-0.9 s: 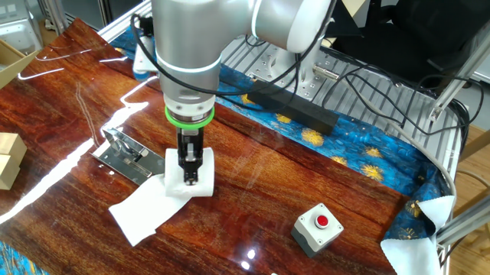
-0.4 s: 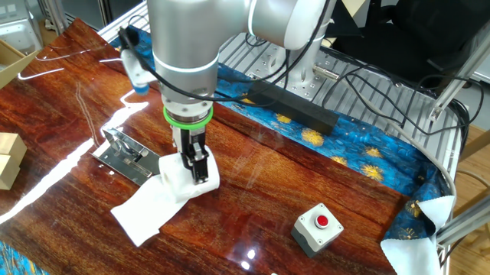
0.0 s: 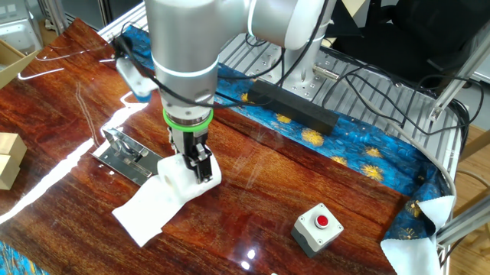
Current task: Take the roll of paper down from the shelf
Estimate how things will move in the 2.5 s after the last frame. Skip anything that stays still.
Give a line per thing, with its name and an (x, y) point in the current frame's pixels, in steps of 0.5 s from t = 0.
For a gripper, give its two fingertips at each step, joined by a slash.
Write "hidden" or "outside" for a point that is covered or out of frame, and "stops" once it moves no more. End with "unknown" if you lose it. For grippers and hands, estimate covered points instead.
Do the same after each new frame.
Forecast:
gripper: (201, 180)/(181, 156) (204, 179)/(179, 158) (204, 181)/(177, 157) (205, 180)/(178, 151) (210, 163)/(180, 135) (212, 144)/(177, 120)

